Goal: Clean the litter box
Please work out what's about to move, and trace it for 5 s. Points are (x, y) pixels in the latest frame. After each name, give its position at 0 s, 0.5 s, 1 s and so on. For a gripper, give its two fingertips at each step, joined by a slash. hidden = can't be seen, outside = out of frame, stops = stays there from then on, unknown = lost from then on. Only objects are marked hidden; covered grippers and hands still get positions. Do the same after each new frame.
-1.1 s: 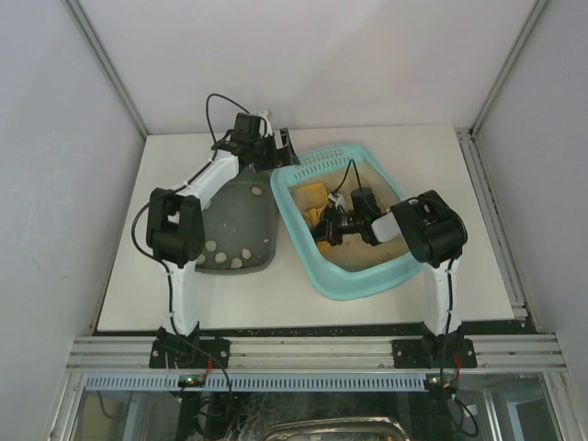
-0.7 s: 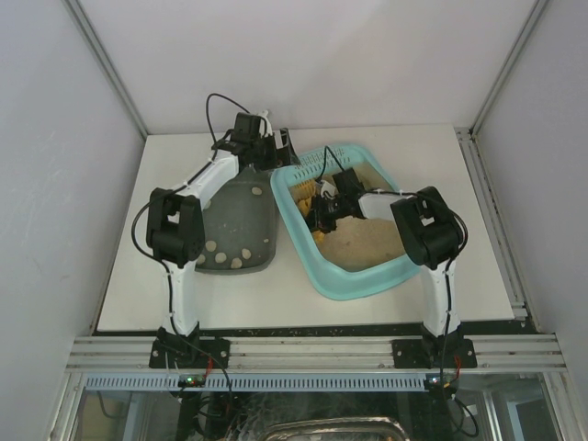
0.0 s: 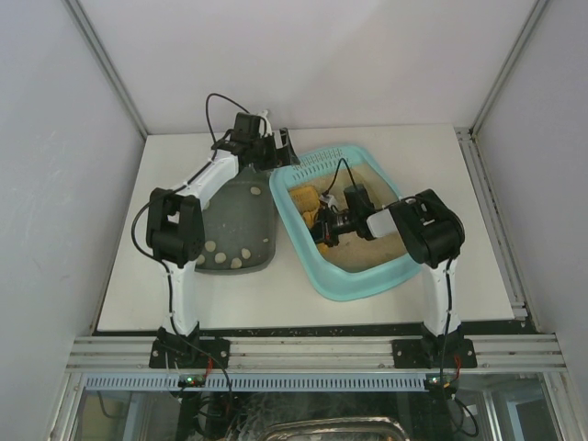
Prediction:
orange slotted litter scoop: (310, 211) (316, 207) (323, 209) (331, 216) (343, 201) (346, 198) (351, 199) (347, 193) (319, 180) (278, 181) (263, 189)
grey litter clump: hidden (305, 197) (310, 202) (319, 209) (332, 195) (335, 194) (340, 196) (337, 192) (312, 181) (273, 183) hidden
robot's left gripper: (275, 168)/(299, 163) (273, 165)/(297, 159) (262, 139)/(284, 130) (250, 158)/(270, 147) (251, 182)/(275, 181) (248, 184)/(274, 189) (248, 183)/(274, 191) (245, 189)/(271, 200) (206, 155)/(233, 156) (160, 152)/(186, 142) (172, 176)/(195, 163)
robot's right gripper: (300, 245)/(302, 246) (307, 235)/(308, 236) (318, 253)/(320, 254) (327, 257)/(329, 257) (332, 241)/(334, 241) (331, 238)/(333, 238) (340, 243)/(341, 243) (337, 235)/(339, 236) (317, 226)/(320, 226) (290, 221)/(294, 219) (288, 224)/(291, 221)

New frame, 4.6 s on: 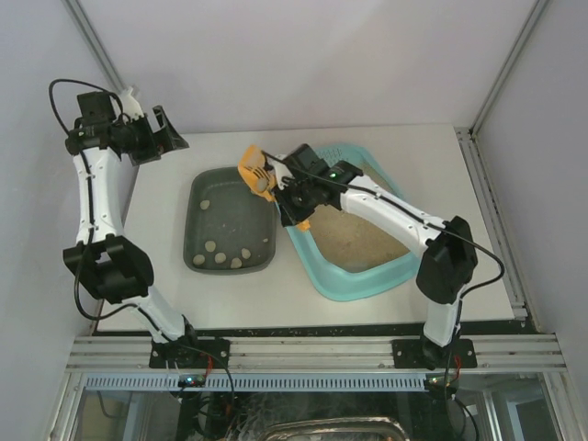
orange slotted litter scoop: (266, 181) (261, 192) (258, 195) (257, 195) (253, 199) (247, 207) (262, 189) (318, 176) (336, 201) (335, 212) (334, 217)
grey litter clump: (262, 184) hidden hidden hidden hidden (231, 254) stops
robot's left gripper: (161, 155)/(186, 145) (173, 175)/(196, 162) (177, 173)/(198, 159) (177, 172)/(198, 158) (178, 173)/(198, 159) (180, 175)/(201, 161) (180, 177)/(201, 163) (178, 170)/(201, 158) (204, 155)/(231, 153) (222, 125)/(250, 127) (221, 128)/(248, 127)
robot's right gripper: (286, 222)/(289, 220) (289, 224)/(291, 221) (290, 222)/(292, 219) (289, 222)/(291, 218) (285, 228)/(287, 224) (288, 225)/(290, 221) (290, 224)/(292, 221) (338, 220)/(341, 218) (346, 241)/(350, 240) (340, 250)/(344, 250) (327, 229)/(353, 226)

